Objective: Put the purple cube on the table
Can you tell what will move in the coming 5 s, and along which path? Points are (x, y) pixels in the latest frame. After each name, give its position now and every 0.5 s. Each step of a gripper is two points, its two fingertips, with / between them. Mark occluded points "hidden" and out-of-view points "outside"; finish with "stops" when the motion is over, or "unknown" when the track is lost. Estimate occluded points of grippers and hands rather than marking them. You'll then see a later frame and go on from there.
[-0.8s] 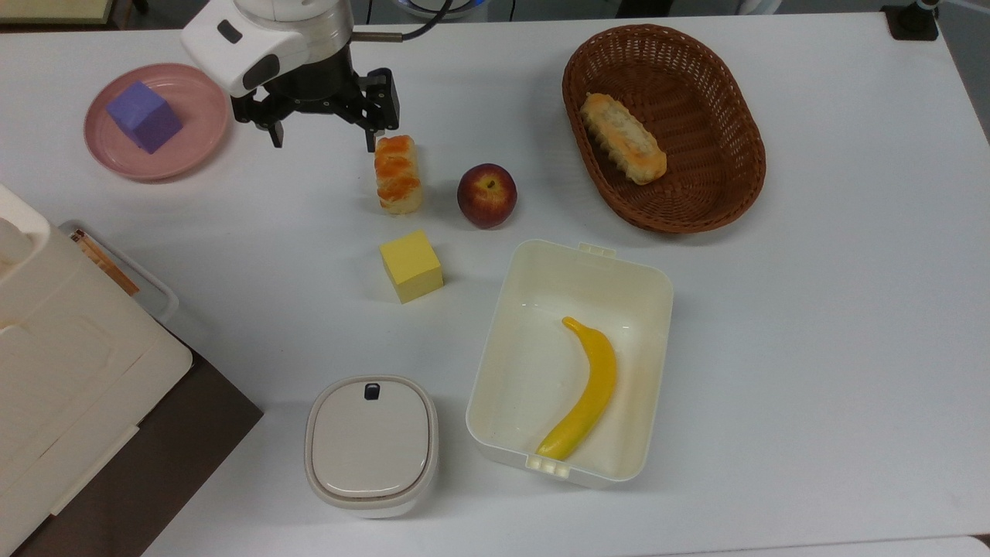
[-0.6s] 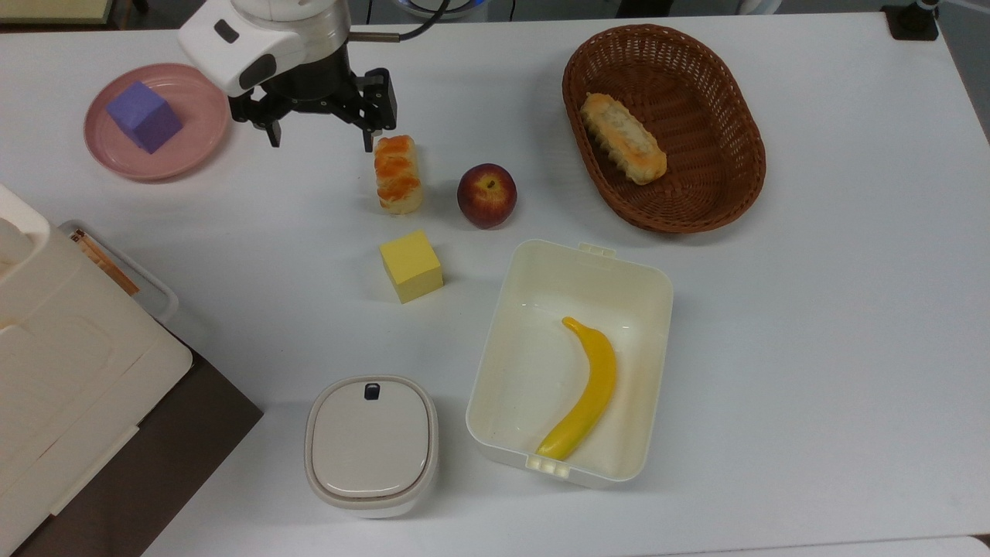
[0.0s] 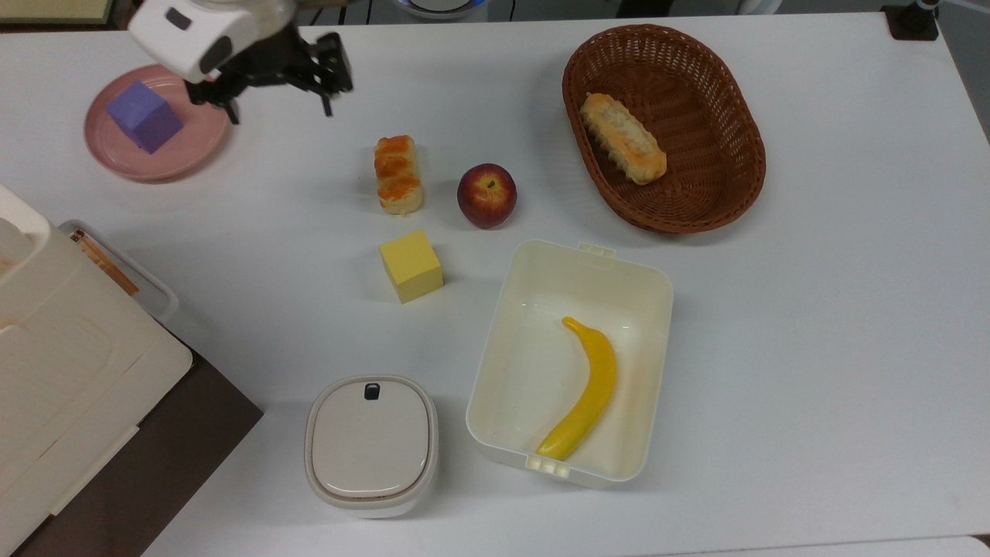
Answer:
purple cube: (144, 118) (144, 118) (144, 118) (144, 118) (144, 118) (144, 118) (144, 118) (150, 121) (178, 123) (268, 160) (337, 226)
gripper: (236, 116)/(321, 111) (166, 91)/(246, 73) (116, 85)/(185, 57) (97, 102)/(161, 72) (87, 116)/(147, 83) (94, 117)/(149, 83) (105, 128)/(154, 95) (112, 124)/(144, 103) (139, 118)/(174, 95) (228, 148)/(270, 123) (254, 154)/(318, 117)

